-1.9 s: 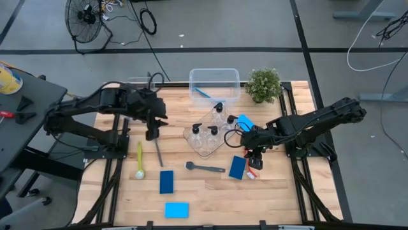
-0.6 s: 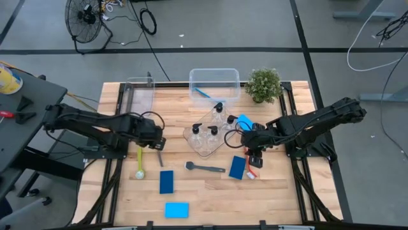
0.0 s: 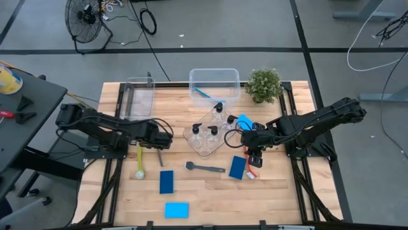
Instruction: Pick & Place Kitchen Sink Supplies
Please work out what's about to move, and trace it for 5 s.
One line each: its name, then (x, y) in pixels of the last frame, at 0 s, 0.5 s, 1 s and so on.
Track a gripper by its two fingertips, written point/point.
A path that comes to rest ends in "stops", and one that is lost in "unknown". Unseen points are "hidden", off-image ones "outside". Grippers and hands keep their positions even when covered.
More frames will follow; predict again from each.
gray dish brush: (157, 148) (157, 148) (157, 148) (156, 150) (155, 151) (155, 141) (170, 109) (187, 84) (200, 69) (207, 73) (213, 91)
robot's left gripper: (151, 143)/(156, 144) (153, 144)/(159, 144) (152, 145)/(160, 145) (156, 146)/(157, 146) (154, 147)/(155, 148) (156, 138)/(158, 138) (169, 104)/(170, 105) (194, 71)/(195, 72) (202, 64)/(203, 64) (211, 72)/(211, 73) (211, 74)/(215, 79)
robot's right gripper: (245, 153)/(246, 147) (245, 152)/(246, 145) (245, 152)/(246, 145) (244, 150)/(245, 143) (244, 149)/(245, 143) (243, 150)/(245, 143) (243, 150)/(244, 143) (241, 147)/(243, 141) (240, 146)/(242, 139) stops

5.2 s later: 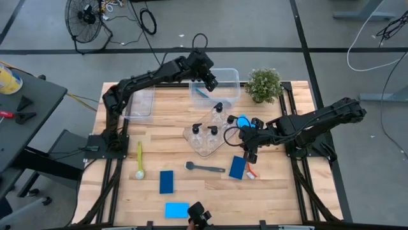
red dish brush: (249, 161) (249, 161) (249, 161) (249, 161) (249, 161) (249, 161) (249, 161) (249, 161) (251, 161) (254, 162) (259, 161)
robot's left gripper: (210, 73)/(215, 78) (210, 61)/(216, 68) (206, 92)/(208, 102) (194, 107)/(195, 117) (184, 111)/(187, 120) (184, 111)/(186, 120) (183, 111)/(185, 120) (183, 111)/(185, 120) (183, 111)/(185, 120) (183, 111)/(185, 120) (184, 102)/(187, 111)
robot's right gripper: (240, 147)/(242, 140) (245, 151)/(247, 144) (246, 152)/(248, 146) (244, 159)/(247, 154) (246, 158)/(251, 155) (250, 158)/(255, 157) (247, 152)/(253, 152) (244, 153)/(250, 153) (246, 154)/(249, 153) (248, 154)/(248, 154) (251, 154)/(252, 154)

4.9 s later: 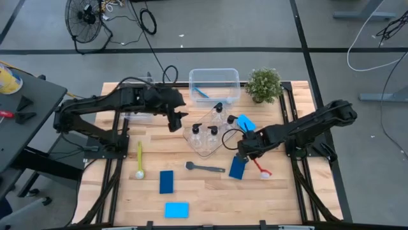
red dish brush: (257, 162) (266, 155) (263, 137) (247, 106) (234, 86) (228, 83) stops
robot's left gripper: (185, 105)/(188, 114) (181, 94)/(185, 103) (182, 90)/(185, 98) stops
robot's right gripper: (250, 155)/(250, 155) (258, 149)/(258, 149) (253, 129)/(254, 129) (240, 100)/(240, 100) (228, 79)/(229, 78) (221, 76)/(221, 76) (220, 78)/(220, 78) (220, 78)/(220, 78) (218, 80)/(218, 80) (219, 77)/(219, 77) (221, 77)/(221, 77)

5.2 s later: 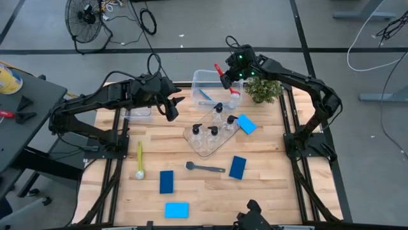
red dish brush: (228, 84) (217, 94) stops
robot's left gripper: (181, 91)/(185, 98) (181, 91)/(185, 98) (182, 91)/(185, 98) (183, 93)/(185, 100) (185, 103)/(187, 110) (179, 133)/(179, 140) (180, 153)/(179, 161) (183, 159)/(183, 170) (180, 160)/(179, 173) (184, 164)/(184, 176) (189, 159)/(188, 171)
robot's right gripper: (220, 78)/(221, 77) (219, 78)/(222, 76) (220, 76)/(222, 72) (231, 117)/(231, 111) (240, 139)/(240, 133) (241, 139)/(241, 132) (242, 139)/(243, 132) (248, 141)/(248, 135) stops

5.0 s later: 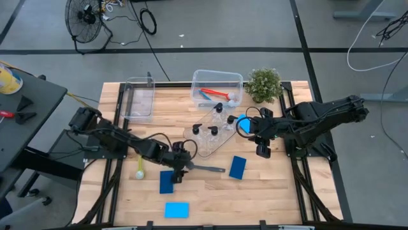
gray dish brush: (204, 168) (204, 168) (204, 168) (204, 168) (204, 169) (203, 170) (204, 174) (206, 171) (209, 148) (215, 108) (218, 81)
robot's left gripper: (189, 159)/(188, 171) (190, 159)/(188, 171) (191, 160)/(189, 171) (192, 161)/(191, 172) (192, 163)/(191, 171) (191, 166)/(190, 173) (191, 167)/(189, 175) (190, 164)/(188, 172) (194, 143)/(193, 152) (196, 104)/(197, 114) (202, 77)/(204, 85)
robot's right gripper: (249, 140)/(250, 134) (248, 138)/(249, 132) (248, 138)/(249, 131) (247, 138)/(248, 131) (247, 138)/(248, 131) (247, 138)/(248, 131) (245, 137)/(246, 130) (244, 135)/(244, 129) (245, 125)/(247, 118) (254, 118)/(256, 111) (254, 116)/(257, 110)

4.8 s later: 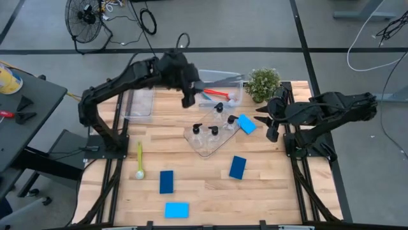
gray dish brush: (218, 82) (218, 79) (217, 77) (215, 88) (214, 95) stops
robot's left gripper: (200, 83)/(202, 92) (203, 75)/(205, 83) (202, 77)/(204, 83) (204, 77)/(206, 85) (201, 77)/(204, 89) (194, 94)/(195, 107) (192, 118)/(191, 132) (174, 132)/(173, 146) (166, 156)/(165, 170) (165, 165)/(165, 177) (165, 166)/(167, 178)
robot's right gripper: (254, 117)/(256, 111) (254, 113)/(257, 107) (254, 108)/(257, 102) (254, 106)/(258, 101) (254, 107)/(258, 101) (250, 116)/(253, 110) (249, 135)/(250, 130) stops

